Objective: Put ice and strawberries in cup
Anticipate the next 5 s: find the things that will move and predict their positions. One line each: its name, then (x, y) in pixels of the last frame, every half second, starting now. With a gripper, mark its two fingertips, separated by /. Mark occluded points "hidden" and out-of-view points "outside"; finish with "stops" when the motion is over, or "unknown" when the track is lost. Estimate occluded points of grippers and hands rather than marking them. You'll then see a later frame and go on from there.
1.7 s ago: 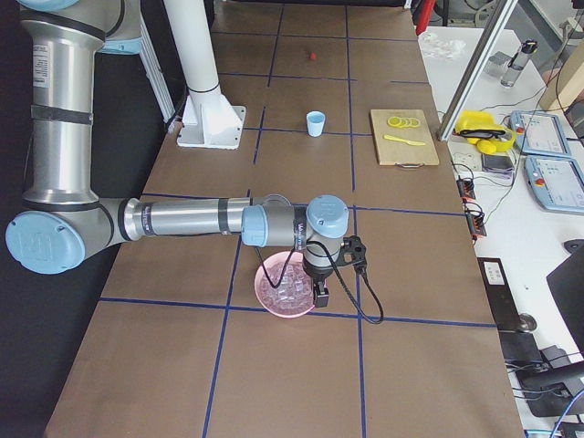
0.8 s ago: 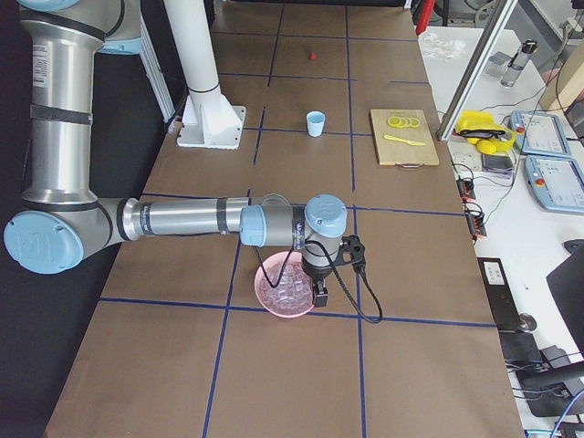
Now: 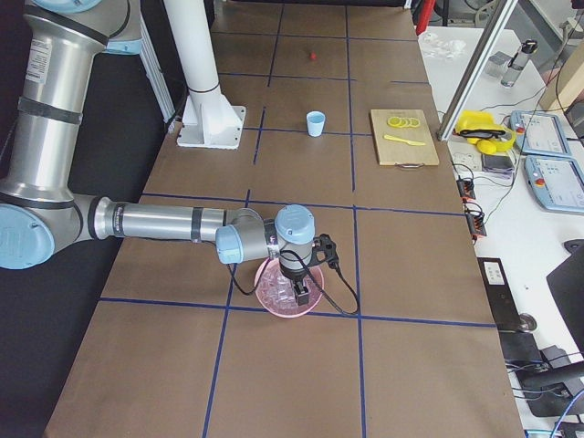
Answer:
clear ice cube: (288, 306) (288, 306) (288, 306) (288, 306) (290, 304) (293, 300) (301, 284) hidden hidden hidden hidden
robot's right gripper: (290, 271)/(299, 299) (284, 275)/(292, 300) (279, 283)/(287, 305) (278, 288)/(284, 306) (278, 288)/(284, 305) (282, 291)/(285, 298) (293, 278)/(295, 285) (311, 228)/(311, 234) (325, 163)/(324, 169) (323, 121)/(321, 126) (320, 110)/(319, 114)

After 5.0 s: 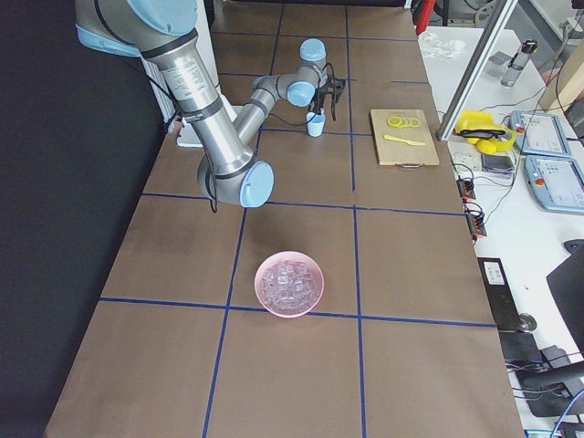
robot's right gripper: (320, 110)/(318, 114) (317, 112)/(314, 116) (318, 108)/(312, 119) (327, 111)/(321, 123) (328, 153)/(323, 168) (303, 210)/(295, 235) (289, 243)/(279, 268) (289, 258)/(278, 281) (288, 264)/(279, 285) (289, 265)/(279, 287) (289, 269)/(280, 288)

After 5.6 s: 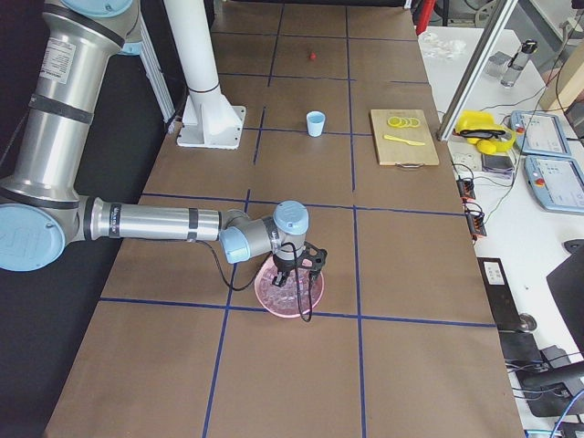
clear ice cube: (277, 287) (289, 255) hidden hidden hidden hidden hidden hidden hidden hidden hidden
robot's right gripper: (286, 275)/(283, 282) (293, 255)/(291, 261) (320, 191)/(317, 197) (323, 129)/(321, 134) (319, 106)/(316, 111) (317, 105)/(314, 111) (320, 102)/(313, 114) (331, 117)/(323, 129) (322, 167)/(315, 185) (296, 228)/(294, 251) (289, 257)/(289, 285)

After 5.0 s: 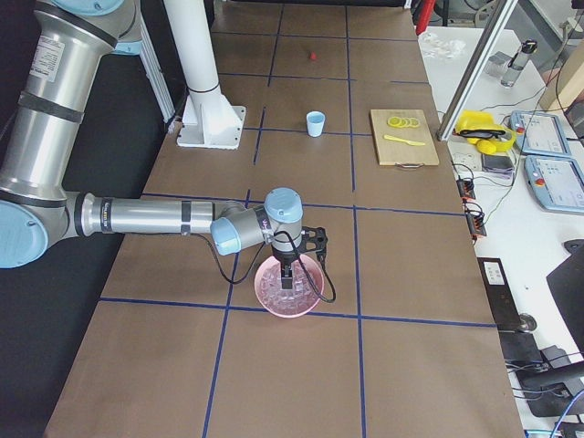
clear ice cube: (299, 295) (299, 295) hidden hidden hidden (299, 295) (309, 246) (318, 197) (326, 158) hidden hidden
robot's right gripper: (289, 258)/(289, 285) (294, 265)/(294, 293) (300, 271)/(300, 298) (300, 271)/(301, 297) (299, 273)/(300, 297) (299, 279)/(299, 293) (301, 272)/(302, 280) (321, 220)/(321, 227) (330, 136)/(328, 142) (324, 99)/(321, 104) (320, 104)/(317, 109)

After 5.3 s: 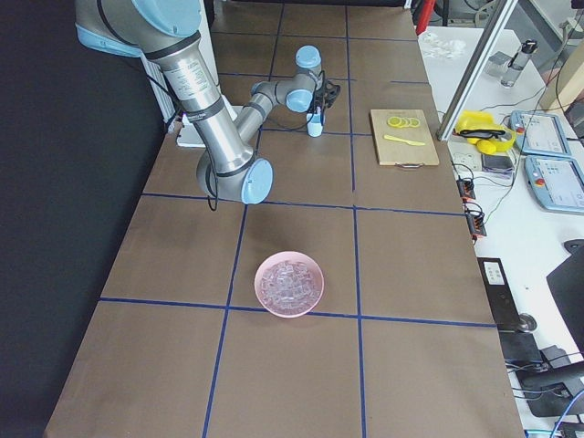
small red strawberry: hidden hidden hidden (312, 57) (312, 57) (312, 57) (312, 57) (312, 57) (312, 57) (315, 66) (319, 80)
robot's left gripper: outside outside outside (319, 6)/(316, 11) (316, 30)/(313, 38) (311, 45)/(309, 54) (311, 51)/(308, 60) (310, 54)/(307, 62) (308, 58)/(307, 62) (314, 59)/(313, 62) (317, 84)/(316, 85)
robot's right gripper: (318, 109)/(315, 113) (320, 106)/(313, 117) (333, 103)/(323, 118) (342, 134)/(332, 157) (332, 180)/(326, 206) (331, 184)/(325, 210) stops

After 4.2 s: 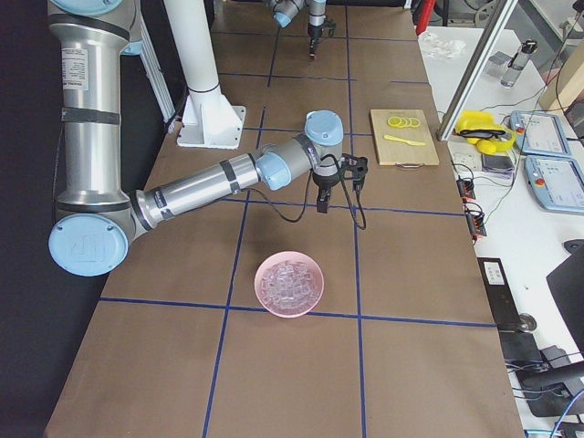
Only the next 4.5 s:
small red strawberry: (312, 57) (316, 71) (319, 80) hidden hidden hidden hidden hidden hidden hidden
robot's left gripper: (309, 59)/(308, 61) (318, 64)/(317, 66) (317, 94)/(317, 96) (318, 112)/(318, 113) (316, 113)/(316, 115) (316, 110)/(316, 114) (328, 88)/(327, 92) (349, 38)/(347, 43) outside/(348, 5) outside
robot's right gripper: (330, 184)/(325, 210) (330, 183)/(324, 209) (329, 184)/(324, 210) (329, 184)/(324, 210) (329, 184)/(324, 210) (329, 184)/(324, 210) (331, 190)/(327, 217) (338, 216)/(336, 245) (338, 236)/(338, 265) (331, 257)/(335, 286)

